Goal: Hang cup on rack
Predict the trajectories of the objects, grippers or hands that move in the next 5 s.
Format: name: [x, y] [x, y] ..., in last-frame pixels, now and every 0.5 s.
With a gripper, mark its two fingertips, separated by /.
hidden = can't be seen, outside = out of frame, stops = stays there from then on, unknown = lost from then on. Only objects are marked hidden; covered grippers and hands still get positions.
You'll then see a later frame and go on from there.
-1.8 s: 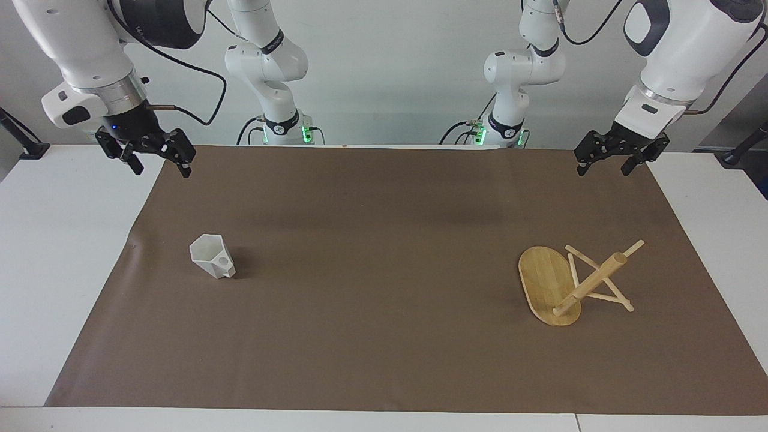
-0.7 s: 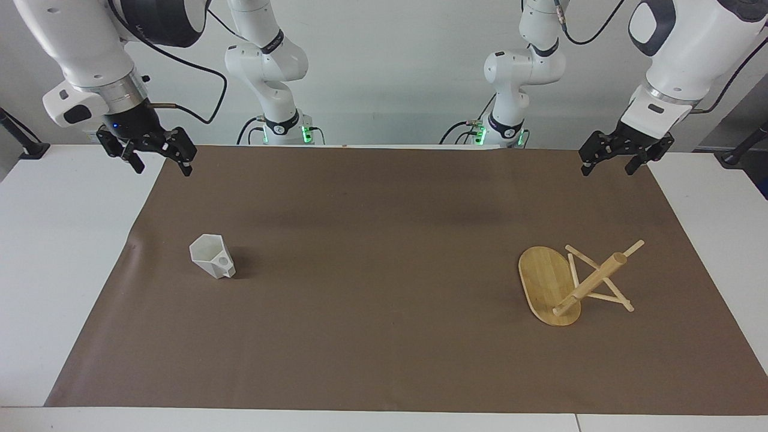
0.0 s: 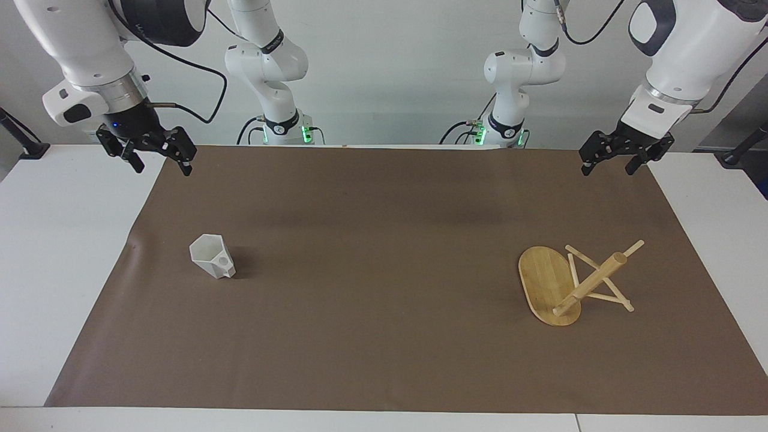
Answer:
robot's right gripper: [142, 170]/[187, 173] [140, 170]/[185, 173] [149, 185]/[190, 191] [175, 217]/[208, 227] [175, 224]/[206, 234] [181, 229]/[209, 243] [188, 235]/[212, 249] [190, 237]/[211, 248] [196, 241]/[207, 246] [201, 243]/[202, 244] [204, 240]/[205, 241]

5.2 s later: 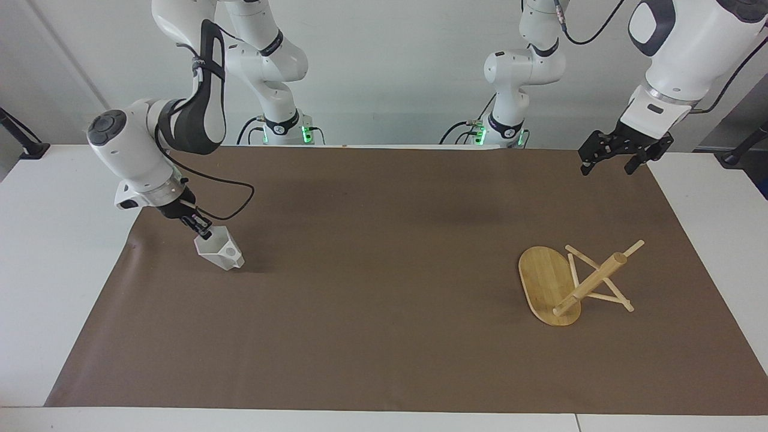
white hexagonal cup: [218, 247] [243, 228] [262, 215] [339, 179] [406, 150] [448, 133] [469, 122] [479, 118] stops
robot's left gripper: [587, 171]/[628, 170] [576, 163]/[612, 161] [551, 156]/[578, 149] [513, 146]/[531, 128] [515, 154]/[516, 128] [519, 167]/[510, 137] [524, 166]/[509, 134] [525, 161]/[508, 128] [511, 159]/[497, 125] [505, 154]/[493, 120] [498, 151]/[490, 119]
robot's right gripper: [208, 234]/[209, 235] [227, 218]/[228, 218] [271, 196]/[272, 196] [348, 164]/[349, 164] [396, 144]/[398, 143] [433, 131]/[434, 130] [446, 123]/[448, 122] [454, 121]/[455, 120] stops

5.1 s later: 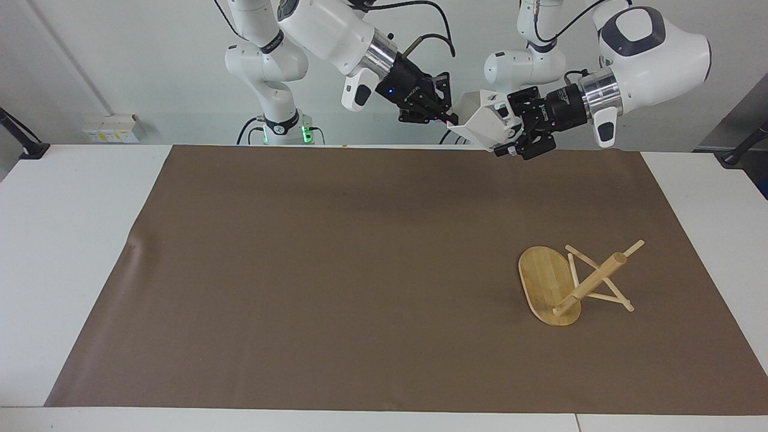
white hexagonal cup: [484, 120] [484, 120] [484, 120] [485, 118] [486, 120] [490, 133] [498, 158] [506, 180] [516, 216] [522, 232] [539, 250]
robot's left gripper: [498, 151]/[490, 119] [493, 149]/[488, 120] [495, 148]/[489, 123] [495, 146]/[490, 123] [497, 146]/[492, 123] [504, 155]/[499, 132] [521, 177]/[511, 154] [533, 205]/[515, 183] [541, 219]/[519, 200] [546, 236]/[522, 220] [561, 248]/[535, 235]
robot's right gripper: [455, 123]/[456, 122] [455, 123]/[456, 122] [455, 123]/[456, 122] [454, 123]/[457, 121] [441, 131]/[462, 117] [422, 141]/[455, 116] [386, 165]/[420, 144] [325, 193]/[365, 181] [230, 214]/[272, 205] [171, 217]/[217, 210] [154, 200]/[200, 192]

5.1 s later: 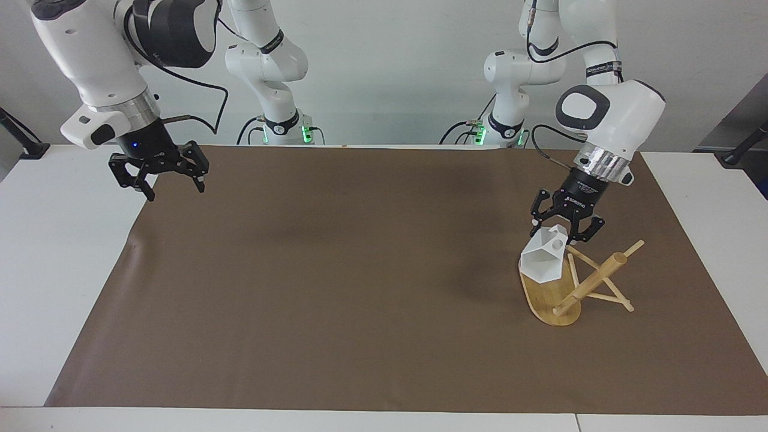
white hexagonal cup: [544, 254] [551, 258] [558, 265] [571, 268] [572, 273] stops
robot's left gripper: [561, 250]/[535, 236] [563, 253]/[537, 240] [567, 257]/[541, 246] [577, 259]/[552, 250] [580, 260]/[550, 249] [579, 254]/[541, 237] [590, 235]/[553, 212] [617, 224]/[586, 197] [608, 217]/[607, 195] [596, 200]/[620, 187] [597, 168]/[634, 161]
robot's right gripper: [155, 195]/[201, 187] [164, 177]/[207, 176] [159, 175]/[200, 177] [158, 171]/[200, 175] [160, 170]/[201, 174] [158, 171]/[200, 175] [158, 171]/[200, 175] [160, 173]/[201, 176] [160, 173]/[202, 177] [159, 171]/[201, 175] [166, 171]/[208, 174]

